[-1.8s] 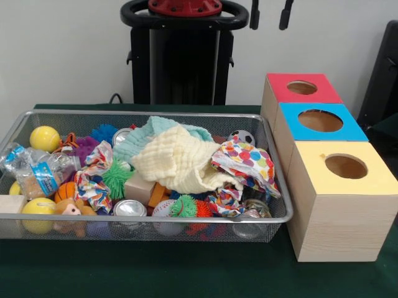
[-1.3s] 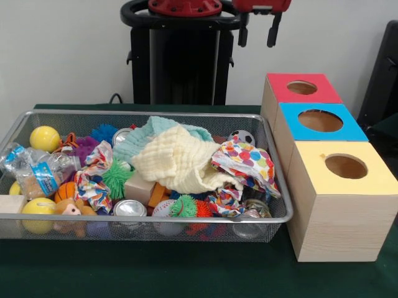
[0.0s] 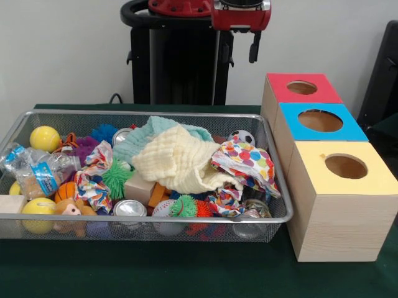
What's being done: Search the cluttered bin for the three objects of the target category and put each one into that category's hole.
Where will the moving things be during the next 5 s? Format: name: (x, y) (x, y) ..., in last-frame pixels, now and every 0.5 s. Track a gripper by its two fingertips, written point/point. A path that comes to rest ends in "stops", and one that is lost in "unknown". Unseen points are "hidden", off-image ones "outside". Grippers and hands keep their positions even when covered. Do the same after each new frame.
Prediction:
gripper: (247, 60)/(226, 60) (248, 56)/(226, 57) (225, 68)/(203, 68) (199, 85)/(177, 85) (187, 96)/(165, 96) (186, 98)/(164, 99) (188, 101)/(166, 103) (170, 112)/(147, 114) (149, 114)/(127, 116) (149, 106)/(126, 108) (135, 115)/(112, 117)

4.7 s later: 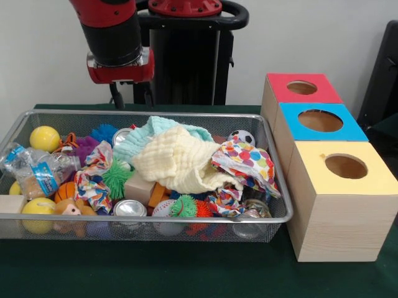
gripper: (145, 107)/(122, 109) (126, 121)/(103, 122) (100, 127)/(76, 128) (78, 130)/(53, 131) (73, 129)/(48, 129) (88, 127)/(62, 128) (89, 137)/(62, 138) (77, 163)/(50, 164) (79, 170)/(52, 171) (68, 159)/(42, 160) (49, 159)/(24, 158)

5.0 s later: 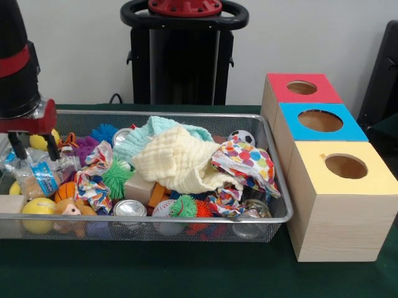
clear plastic bottle with blue label: (47, 176) (52, 176) (54, 176) (54, 175) (51, 175) (50, 177) (50, 178) (61, 167) (70, 155) (78, 143) (88, 132)
crumpled polka-dot paper: (95, 178) (100, 178) (101, 178) (100, 178) (97, 178) (99, 178) (99, 178) (104, 175) stops
gripper: (49, 159)/(24, 158) (63, 162)/(39, 163) (70, 165)/(45, 165) (69, 165)/(44, 166) (68, 167)/(44, 168) (52, 168)/(52, 168) (52, 168)/(52, 168) (60, 158)/(60, 158) (69, 144)/(69, 144) (74, 133)/(74, 133) (85, 119)/(85, 119)

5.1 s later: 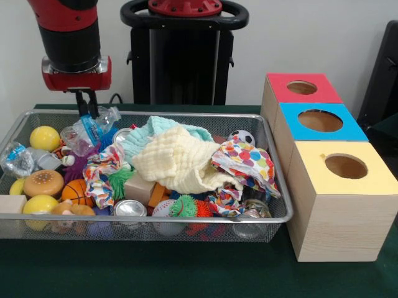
clear plastic bottle with blue label: (89, 130) (117, 120) (142, 111) (157, 103) (176, 92) (201, 90) (221, 90) (232, 87) (247, 83) (261, 80) (269, 76)
gripper: (89, 117)/(89, 117) (116, 107)/(116, 107) (142, 100)/(142, 100) (156, 91)/(156, 91) (174, 80)/(174, 80) (203, 75)/(203, 75) (219, 76)/(219, 76) (230, 73)/(230, 73) (247, 69)/(247, 69) (261, 66)/(261, 66) (271, 64)/(271, 64)

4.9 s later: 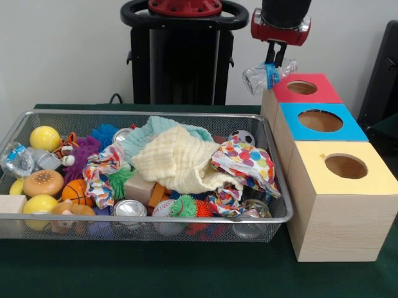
clear plastic bottle with blue label: (269, 76) (271, 75) (272, 75) (273, 73) (276, 61) (280, 55) (288, 57) (304, 64) (314, 67) (314, 73) (312, 77)
gripper: (270, 64)/(270, 64) (273, 64)/(273, 64) (276, 63)/(276, 63) (274, 63)/(274, 63) (276, 49)/(276, 49) (278, 34)/(278, 34) (284, 44)/(284, 44) (302, 50)/(302, 50) (315, 53)/(315, 53) (312, 61)/(312, 61) (313, 64)/(313, 64)

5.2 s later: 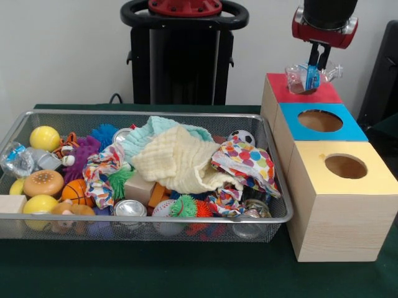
clear plastic bottle with blue label: (312, 78) (312, 79) (313, 79) (320, 79) (325, 88) (323, 95) (326, 97) (343, 102) (342, 110) (338, 114) hidden
gripper: (312, 67)/(312, 67) (311, 73)/(311, 73) (309, 67)/(309, 67) (316, 65)/(316, 65) (322, 73)/(322, 73) (320, 81)/(320, 81) (323, 82)/(323, 82) (342, 87)/(342, 87) (341, 96)/(341, 96) (321, 103)/(321, 103) (303, 110)/(303, 110)

